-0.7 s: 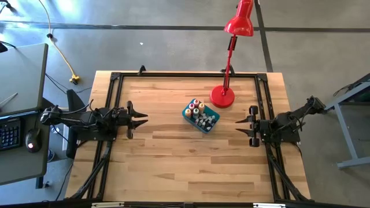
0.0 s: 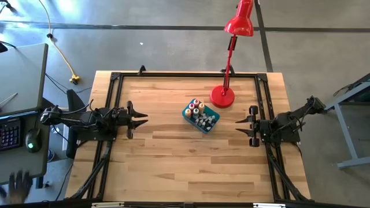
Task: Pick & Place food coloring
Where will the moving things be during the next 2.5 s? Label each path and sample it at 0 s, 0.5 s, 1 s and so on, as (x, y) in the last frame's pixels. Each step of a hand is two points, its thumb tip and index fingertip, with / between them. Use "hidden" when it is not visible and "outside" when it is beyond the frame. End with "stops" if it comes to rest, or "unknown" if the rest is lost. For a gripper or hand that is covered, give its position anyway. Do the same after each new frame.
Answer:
gloved hand: (1, 188)/(12, 173) (15, 152)/(23, 141) (19, 145)/(26, 134) stops

